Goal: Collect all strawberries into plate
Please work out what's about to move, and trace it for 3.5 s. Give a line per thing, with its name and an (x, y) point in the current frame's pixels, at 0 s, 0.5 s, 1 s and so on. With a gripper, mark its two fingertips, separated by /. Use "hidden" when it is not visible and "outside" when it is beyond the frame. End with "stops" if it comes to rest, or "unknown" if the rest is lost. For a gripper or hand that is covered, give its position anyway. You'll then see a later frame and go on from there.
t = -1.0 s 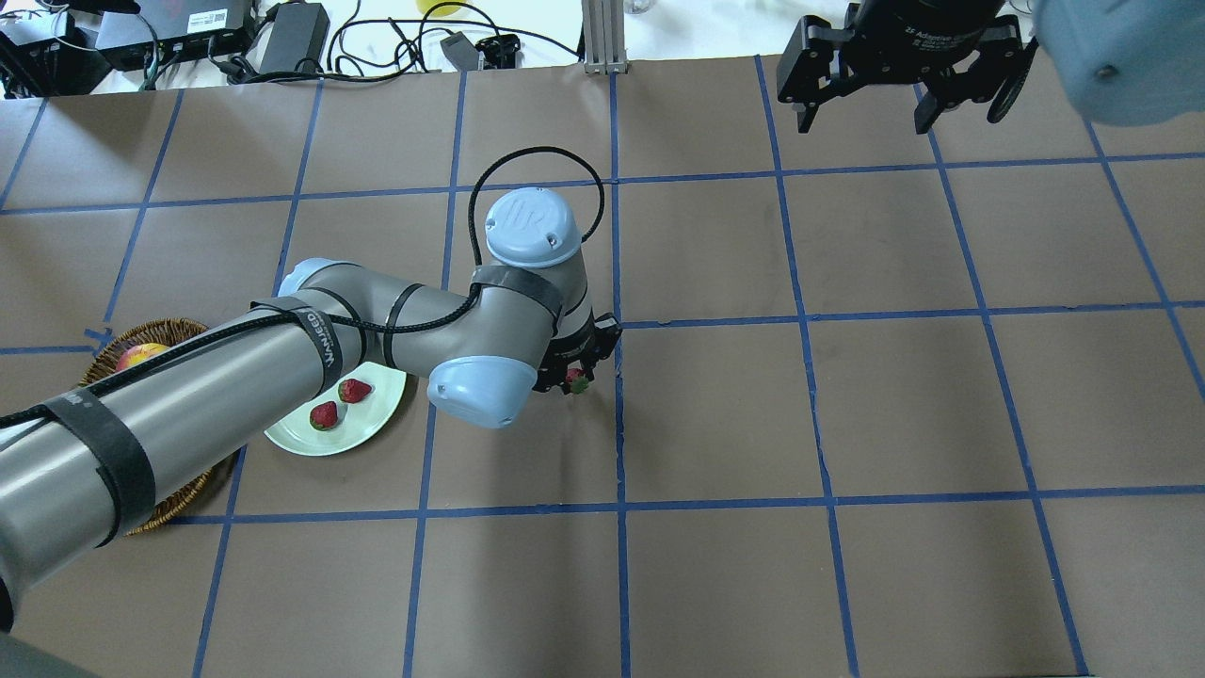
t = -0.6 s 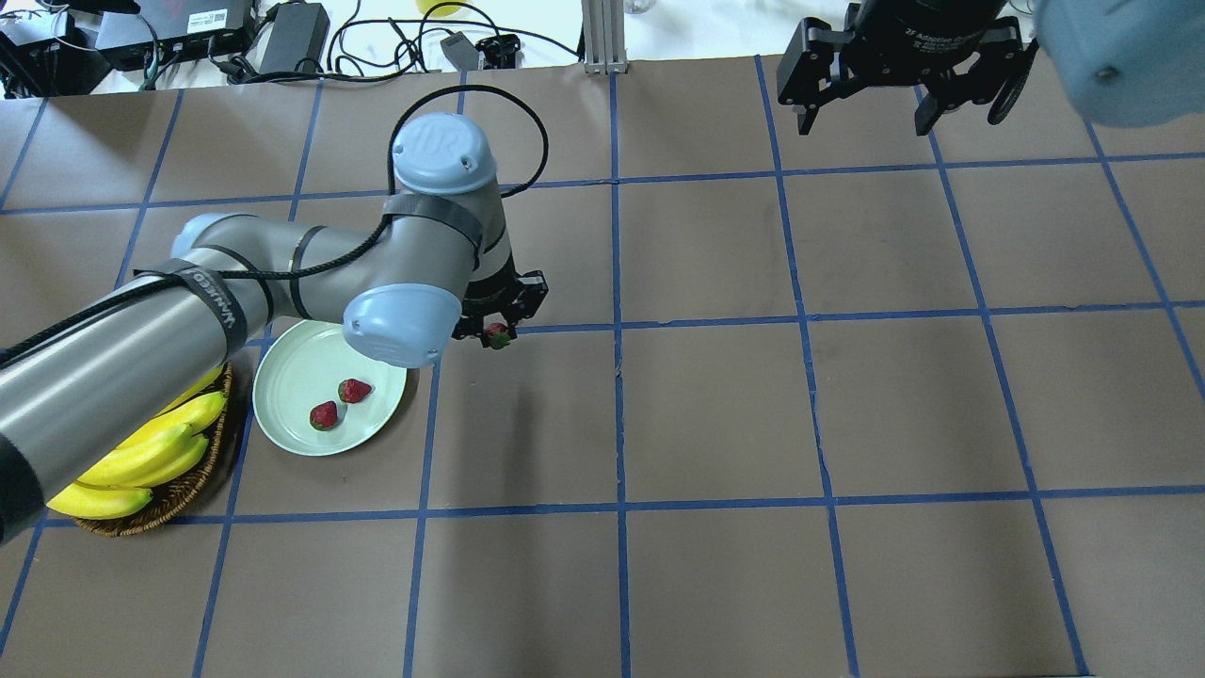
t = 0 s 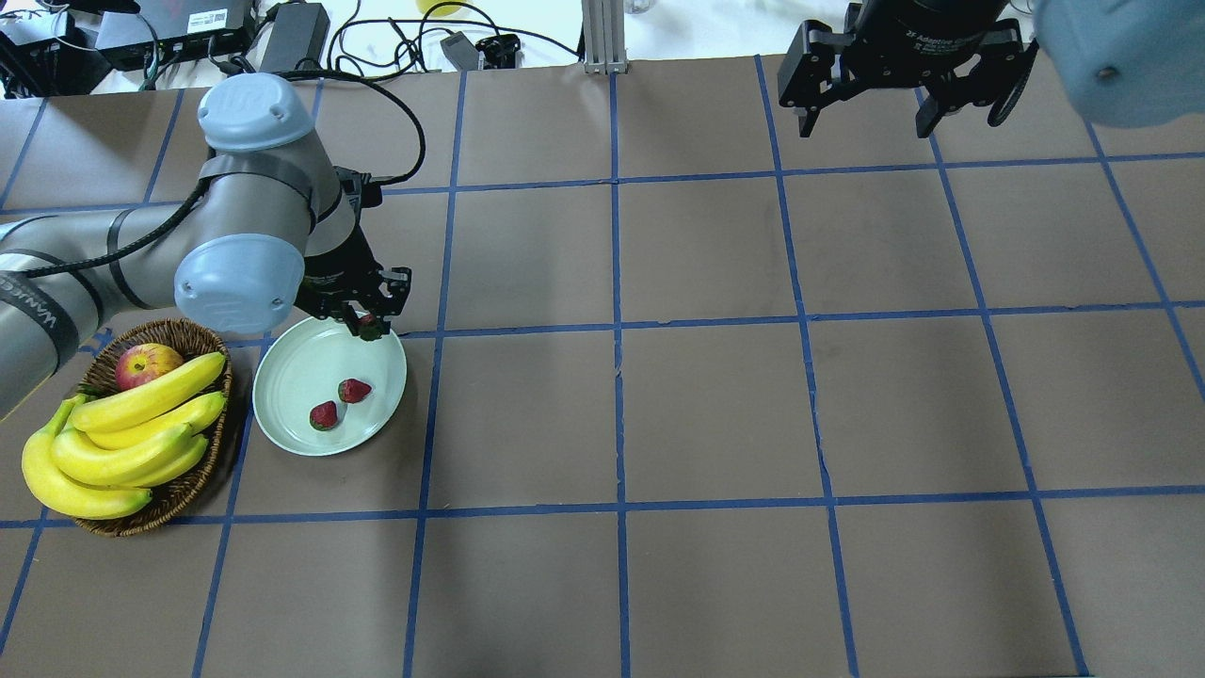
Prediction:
red strawberry: (369, 326) (327, 348) (315, 355) (317, 366) (322, 380) (326, 390) stops
robot's left gripper: (363, 330)/(388, 328) (319, 353)/(343, 354) (306, 360)/(329, 361) (287, 339)/(343, 342) (284, 263)/(365, 267) (301, 197)/(406, 206) (239, 111)/(345, 111) (211, 127)/(317, 121)

